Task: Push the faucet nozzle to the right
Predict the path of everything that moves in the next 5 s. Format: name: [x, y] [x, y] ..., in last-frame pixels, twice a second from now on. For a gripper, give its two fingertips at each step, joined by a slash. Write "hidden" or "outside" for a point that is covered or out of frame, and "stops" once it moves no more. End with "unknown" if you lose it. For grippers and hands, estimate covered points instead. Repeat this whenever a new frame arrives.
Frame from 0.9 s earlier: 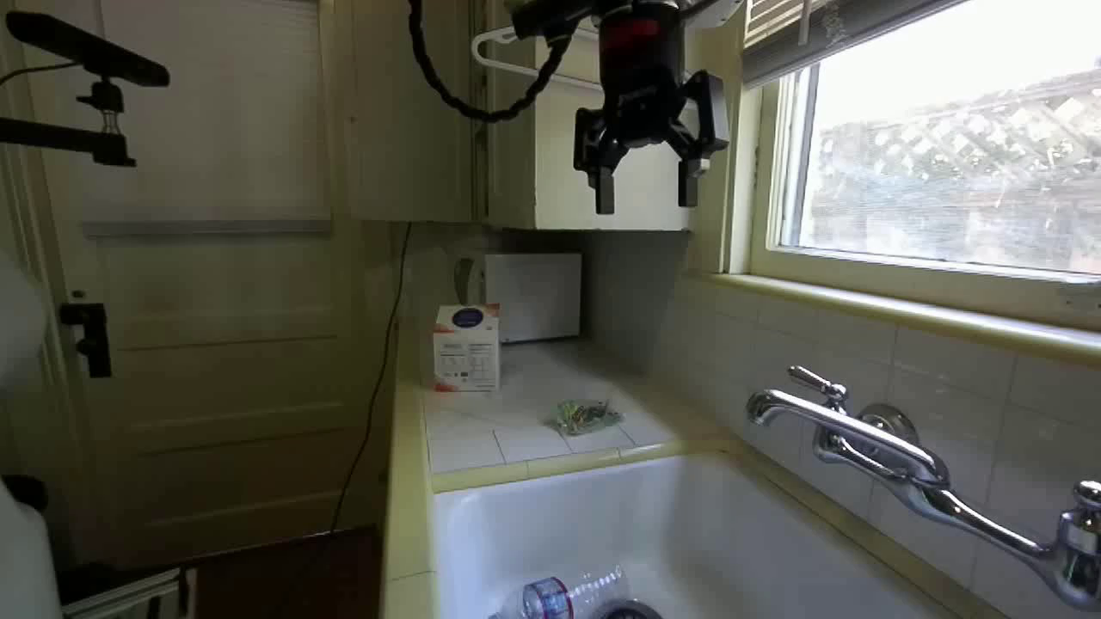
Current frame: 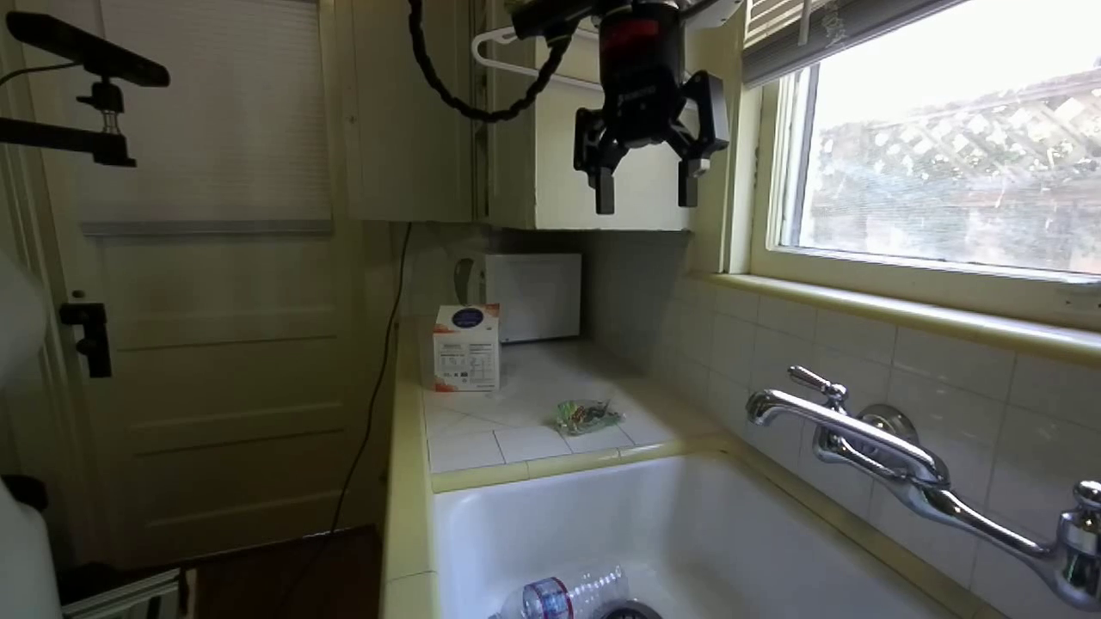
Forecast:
gripper: [688, 209]/[611, 216] [688, 209]/[611, 216] [703, 258]/[630, 258] [750, 314]/[678, 306] [765, 347]/[735, 343] [771, 387]/[771, 387] [776, 389]/[775, 389] [778, 393]/[778, 393] [804, 399]/[803, 399] [805, 408]/[805, 408] [760, 358]/[759, 358]

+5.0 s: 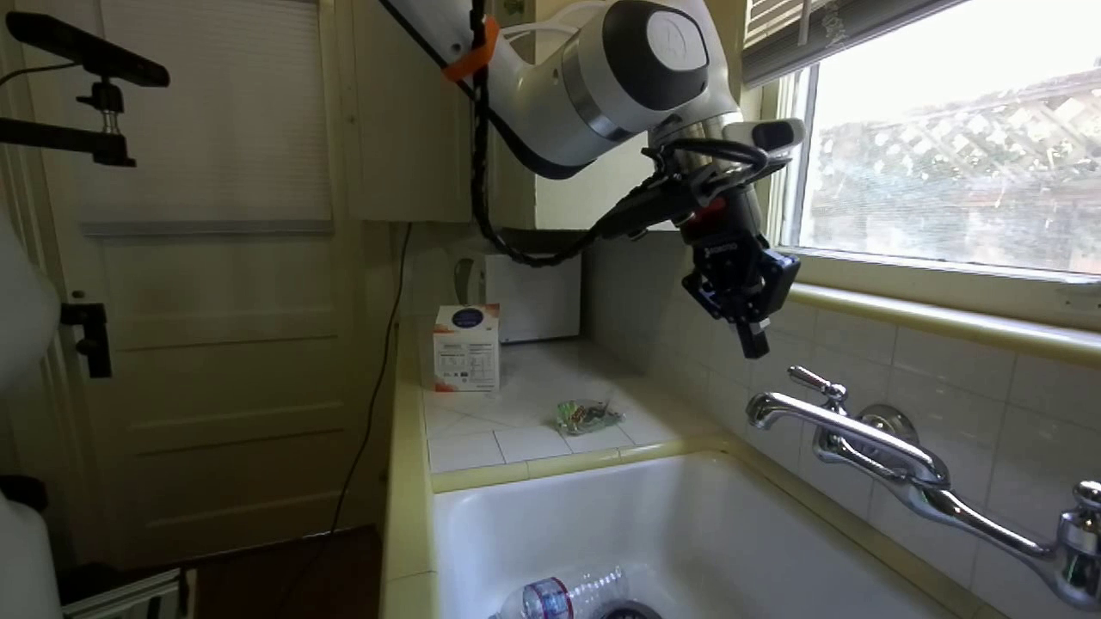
chrome faucet nozzle: [848, 433] [848, 433] [848, 433] [849, 434] [852, 438] [856, 445] [876, 461] [921, 490] stops
gripper: [760, 358]/[759, 358] [748, 368]/[748, 368] [764, 394]/[763, 394] [812, 424]/[812, 424] [819, 428]/[818, 427] [832, 447]/[831, 447] [856, 470]/[855, 469] [898, 498]/[897, 498] [899, 500]/[898, 500] [815, 456]/[814, 456] [724, 367]/[705, 362]

